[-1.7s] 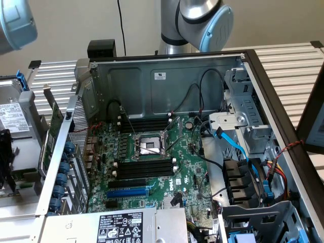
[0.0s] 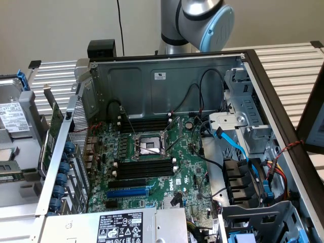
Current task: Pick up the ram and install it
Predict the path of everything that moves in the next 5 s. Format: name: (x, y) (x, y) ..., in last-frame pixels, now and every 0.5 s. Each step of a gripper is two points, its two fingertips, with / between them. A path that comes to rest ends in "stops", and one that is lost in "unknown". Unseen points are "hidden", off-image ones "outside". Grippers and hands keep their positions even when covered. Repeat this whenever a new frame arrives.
green RAM stick: (0, 168) (0, 160) (0, 152) (0, 143) (0, 135) (0, 128) (0, 122) (0, 117) (0, 111) (0, 105) (3, 99)
black robot gripper: outside outside outside outside outside outside outside outside outside (4, 106)/(5, 103) (10, 100)/(12, 97)

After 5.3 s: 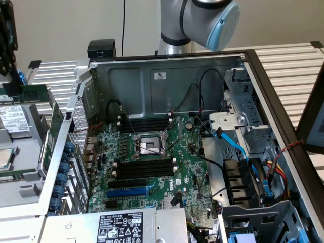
green RAM stick: (6, 95) (17, 92) (29, 90) (43, 89) (57, 88) (71, 86) (85, 85) (99, 83) (112, 81) (125, 80) (137, 79)
black robot gripper: (14, 96)/(16, 93) (26, 93)/(27, 90) (38, 90)/(39, 87) (52, 89)/(53, 86) (66, 88)/(67, 85) (79, 87)/(80, 84) (94, 85)/(95, 82) (108, 84)/(109, 81) (122, 82)/(122, 79) (134, 81)/(135, 78) (147, 80)/(147, 77)

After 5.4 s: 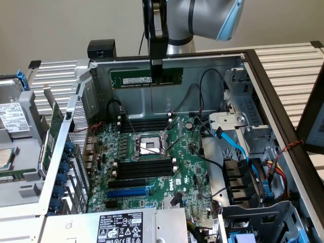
green RAM stick: (147, 78) (146, 80) (146, 82) (144, 82) (143, 82) (142, 86) (142, 90) (141, 94) (141, 98) (141, 102) (141, 106)
black robot gripper: (156, 78)/(156, 75) (156, 80)/(156, 77) (155, 82)/(155, 79) (153, 82)/(153, 79) (152, 82)/(152, 79) (151, 86)/(151, 83) (150, 90)/(150, 87) (149, 94)/(149, 91) (148, 98)/(148, 95) (149, 102)/(149, 99) (149, 106)/(149, 103)

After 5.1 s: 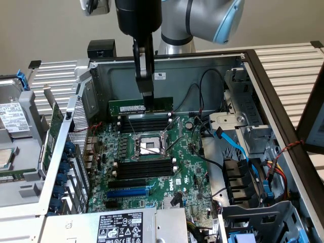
green RAM stick: (141, 106) (142, 111) (142, 116) (142, 121) (143, 125) (143, 126) (143, 127) (143, 129) (143, 131) (143, 134) (143, 138)
black robot gripper: (149, 106)/(149, 103) (149, 111)/(149, 108) (149, 115)/(149, 112) (149, 120)/(149, 117) (150, 124)/(150, 121) (150, 126)/(150, 123) (150, 126)/(150, 123) (150, 128)/(150, 125) (150, 130)/(150, 127) (150, 134)/(150, 131) (150, 138)/(150, 135)

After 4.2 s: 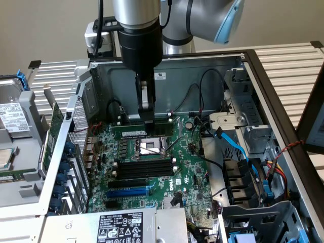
green RAM stick: (143, 132) (143, 135) (143, 139) (143, 144) (144, 147) (144, 147) (143, 148) (144, 150) (144, 152) (144, 154) (144, 155)
black robot gripper: (150, 131)/(150, 128) (150, 135)/(150, 132) (150, 139)/(150, 136) (150, 144)/(150, 141) (150, 147)/(150, 144) (150, 147)/(150, 144) (150, 148)/(150, 145) (150, 150)/(150, 147) (150, 152)/(150, 149) (150, 154)/(150, 151) (150, 155)/(150, 152)

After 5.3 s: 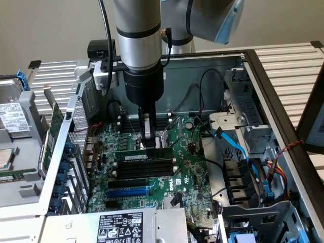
green RAM stick: (144, 156) (144, 157) (144, 158) (145, 159) (145, 159) (145, 160) (145, 161) stops
black robot gripper: (150, 155)/(150, 152) (151, 157)/(151, 154) (151, 158)/(151, 155) (151, 158)/(151, 155) (151, 159)/(151, 156) (151, 160)/(151, 157) (151, 161)/(151, 158) stops

